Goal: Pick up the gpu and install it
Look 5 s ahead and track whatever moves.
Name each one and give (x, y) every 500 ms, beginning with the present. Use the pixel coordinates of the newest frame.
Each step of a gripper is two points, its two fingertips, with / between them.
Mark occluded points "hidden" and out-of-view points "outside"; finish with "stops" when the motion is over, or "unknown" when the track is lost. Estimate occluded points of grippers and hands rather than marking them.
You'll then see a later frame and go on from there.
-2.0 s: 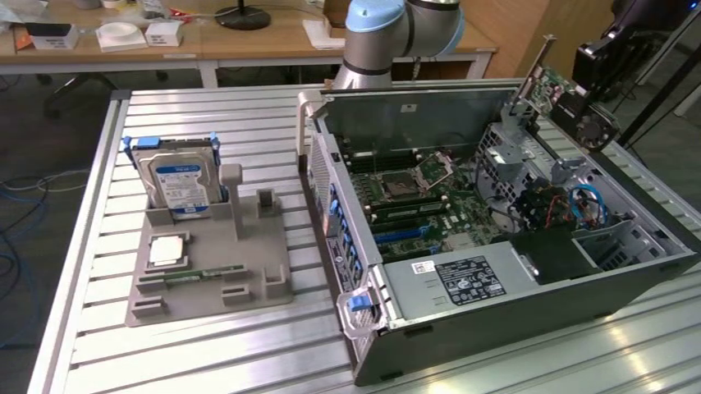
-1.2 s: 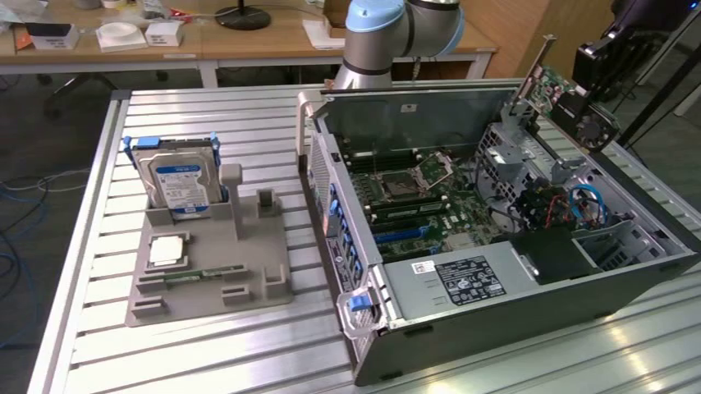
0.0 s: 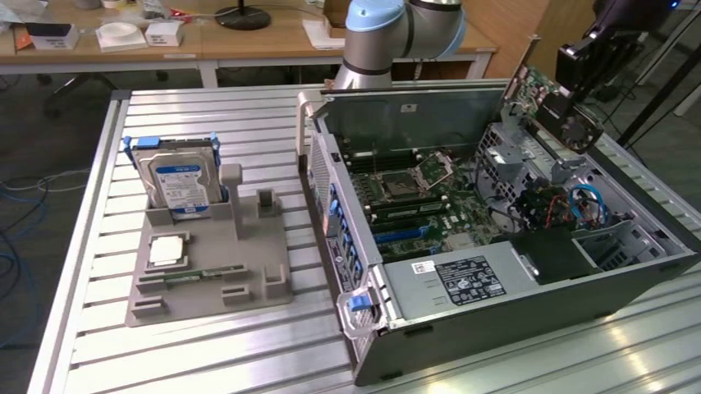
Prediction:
graphics card: (551, 106) (547, 106) (541, 108) (532, 109) (521, 111) (506, 113) (492, 117) (479, 120) (473, 122) stops
gripper: (566, 106)/(558, 108) (562, 106)/(554, 108) (556, 107)/(548, 109) (547, 108)/(540, 110) (534, 110)/(525, 112) (519, 113)/(511, 115) (504, 116)/(496, 118) (491, 118)/(482, 121) (484, 121)/(475, 123) stops

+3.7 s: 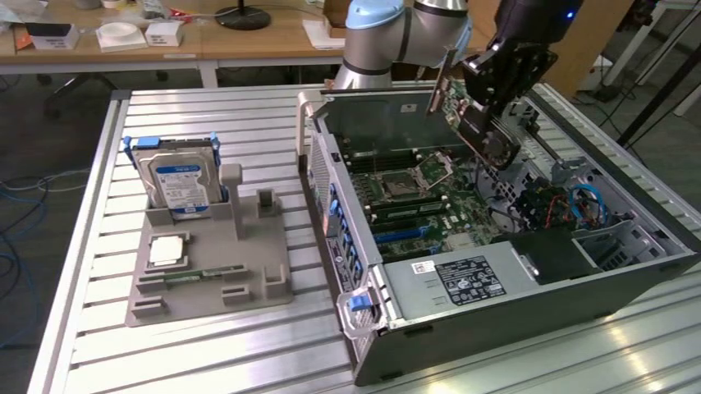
graphics card: (474, 121) (472, 123) (470, 125) (469, 126) (467, 128) (465, 130) (463, 131) (461, 133) (460, 135) stops
gripper: (487, 120)/(478, 122) (483, 121)/(475, 124) (482, 122)/(474, 125) (480, 123)/(473, 127) (478, 124)/(472, 128) (476, 125)/(471, 130) (474, 127)/(470, 133) (473, 129)/(469, 135) (471, 131)/(469, 138) stops

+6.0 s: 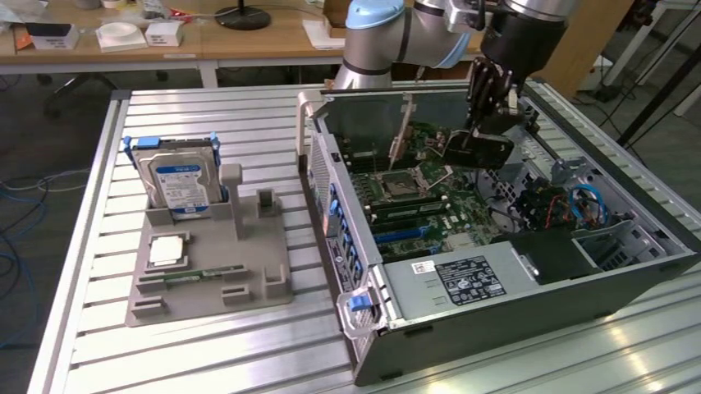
graphics card: (452, 143) (451, 146) (451, 148) (451, 150) (451, 152) (449, 154) (447, 158) (444, 164) (442, 168) (440, 171) (436, 173)
gripper: (465, 138)/(468, 146) (464, 140)/(468, 147) (462, 141)/(467, 149) (462, 142)/(466, 150) (463, 142)/(467, 150) (461, 145)/(465, 152) (459, 150)/(463, 157) (457, 154)/(462, 162) (455, 158)/(460, 166) (455, 159)/(460, 167) (450, 163)/(454, 171)

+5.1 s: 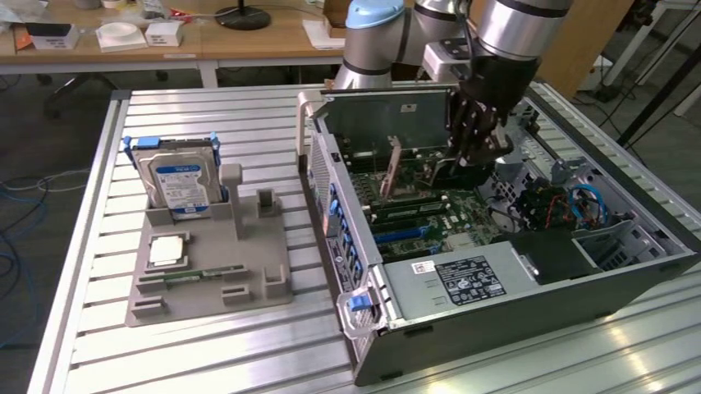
graphics card: (435, 174) (428, 182) (421, 190) (416, 196) (412, 202) (410, 206) (408, 209) (406, 213) stops
gripper: (448, 164)/(453, 172) (442, 172)/(447, 180) (436, 179)/(440, 187) (429, 185)/(433, 194) (424, 191)/(428, 200) (420, 196)/(425, 205) (418, 200)/(422, 209) (415, 203)/(419, 212) stops

